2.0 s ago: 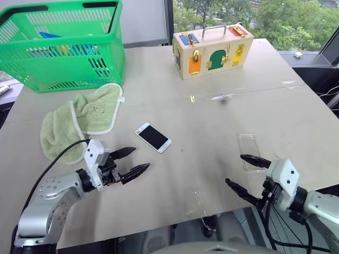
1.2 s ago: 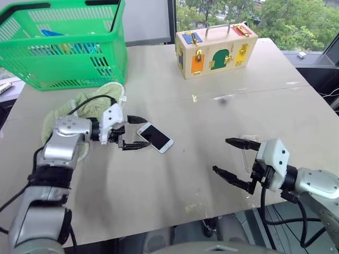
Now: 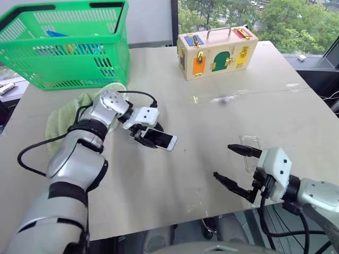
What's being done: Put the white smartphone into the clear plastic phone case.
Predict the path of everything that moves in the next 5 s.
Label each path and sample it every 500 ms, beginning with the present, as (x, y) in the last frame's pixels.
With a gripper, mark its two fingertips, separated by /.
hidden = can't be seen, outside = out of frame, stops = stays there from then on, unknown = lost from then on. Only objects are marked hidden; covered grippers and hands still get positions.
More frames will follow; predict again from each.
white smartphone: (159, 139) (187, 141) (216, 143) (220, 144) (220, 144) (219, 144) (218, 144) hidden (218, 144) stops
clear plastic phone case: (254, 153) (254, 153) (254, 153) (254, 153) (254, 153) (236, 146) (190, 139) (160, 150) (162, 151) stops
left gripper: (163, 132)/(157, 148) (190, 135)/(188, 150) (216, 137)/(219, 152) (221, 129)/(226, 149) (194, 122)/(197, 146) (172, 126)/(177, 150) (152, 135)/(159, 156) (144, 140)/(151, 161) (156, 144)/(161, 167) (162, 150)/(164, 170) (162, 157)/(163, 164)
right gripper: (227, 146)/(213, 173) (238, 148)/(221, 173) (248, 150)/(229, 172) (251, 151)/(232, 166) (257, 155)/(240, 161) (236, 151)/(232, 153) (194, 141)/(194, 144) (170, 153)/(170, 159) (183, 139)/(183, 157) (209, 143)/(205, 163) (218, 138)/(213, 158)

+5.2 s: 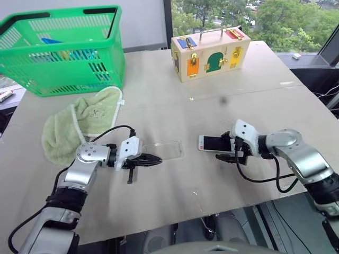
white smartphone: (218, 144) (218, 144) (219, 144) (217, 142) (217, 142) (215, 142) (216, 141) (226, 140) (225, 140) (217, 145) (208, 150)
clear plastic phone case: (163, 151) (165, 151) (167, 150) (194, 143) (181, 150) (175, 154) (176, 155) (191, 156) (200, 155) stops
left gripper: (162, 159)/(162, 161) (166, 159)/(167, 161) (172, 158)/(172, 160) (193, 151)/(194, 154) (181, 158)/(181, 161) (175, 162)/(175, 165) (176, 163)/(177, 166) (193, 156)/(194, 165) (196, 147)/(200, 165) (182, 147)/(187, 165) (168, 146)/(174, 164)
right gripper: (221, 135)/(216, 156) (221, 136)/(218, 155) (223, 137)/(220, 154) (233, 141)/(233, 144) (229, 132)/(226, 149) (220, 131)/(217, 150) (217, 133)/(215, 150) (228, 133)/(225, 150) (229, 133)/(225, 151) (221, 137)/(217, 155) (212, 142)/(210, 159)

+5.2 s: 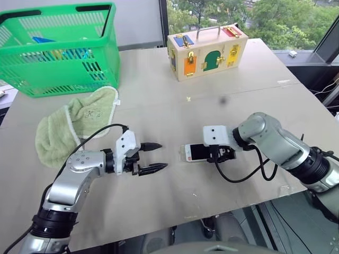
white smartphone: (205, 152) (206, 153) (205, 153) (205, 153) (205, 153) (205, 153) (206, 153) (204, 153) (201, 153) (197, 154) (197, 155)
left gripper: (163, 146)/(168, 164) (164, 146)/(170, 165) (165, 146)/(171, 164) (166, 146)/(172, 165) (168, 148)/(173, 167) (172, 153)/(175, 165) (176, 157)/(177, 163) (177, 159)/(177, 161) (174, 157)/(174, 159) (171, 154)/(171, 157) (182, 153)/(182, 155)
right gripper: (209, 143)/(207, 160) (210, 144)/(208, 161) (208, 144)/(206, 163) (203, 143)/(201, 159) (194, 151)/(193, 154) (207, 150)/(207, 152) (221, 148)/(221, 150) (224, 147)/(224, 149) (222, 148)/(222, 151) (221, 150)/(221, 152) (216, 149)/(216, 151)

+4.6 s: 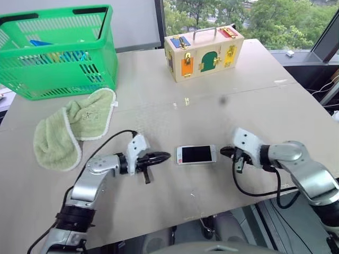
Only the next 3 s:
left gripper: (171, 154)/(171, 156) (185, 153)/(185, 155) (191, 152)/(191, 155) (190, 156)/(190, 158) (189, 154)/(189, 156) (188, 149)/(189, 152) (186, 135)/(186, 138)
right gripper: (220, 150)/(220, 152) (214, 148)/(214, 151) (211, 149)/(211, 151) (211, 155)/(211, 157) (212, 157)/(212, 159) (211, 151)/(211, 154) (221, 133)/(217, 139)

